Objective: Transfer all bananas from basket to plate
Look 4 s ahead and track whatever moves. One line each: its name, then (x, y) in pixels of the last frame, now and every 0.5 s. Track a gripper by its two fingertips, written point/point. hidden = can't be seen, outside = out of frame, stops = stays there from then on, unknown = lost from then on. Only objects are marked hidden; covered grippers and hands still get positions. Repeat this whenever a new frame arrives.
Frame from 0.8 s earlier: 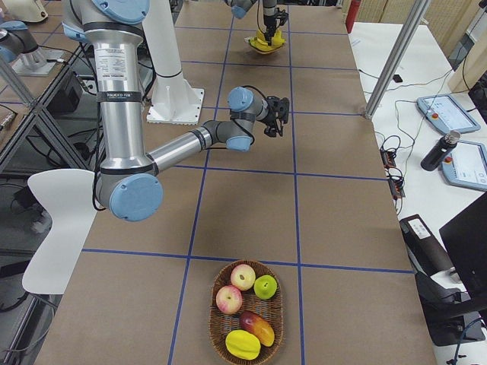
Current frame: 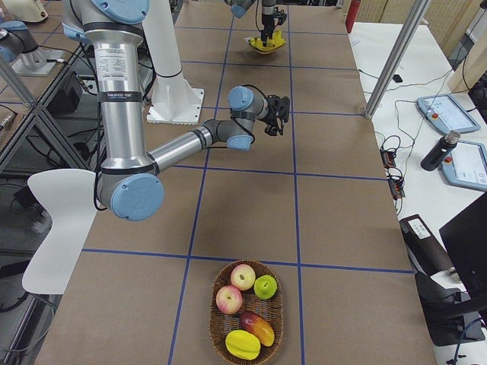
robot's left gripper: (268, 38)/(263, 45) (270, 38)/(265, 45) (278, 29)/(275, 37) (287, 16)/(285, 25) (291, 6)/(289, 14) (290, 3)/(286, 11) (287, 0)/(283, 8) stops
robot's right gripper: (282, 109)/(280, 130) (287, 116)/(285, 137) (297, 138)/(296, 160) (296, 172)/(299, 194) (286, 191)/(292, 213) (287, 191)/(292, 214) (291, 191)/(296, 214) stops

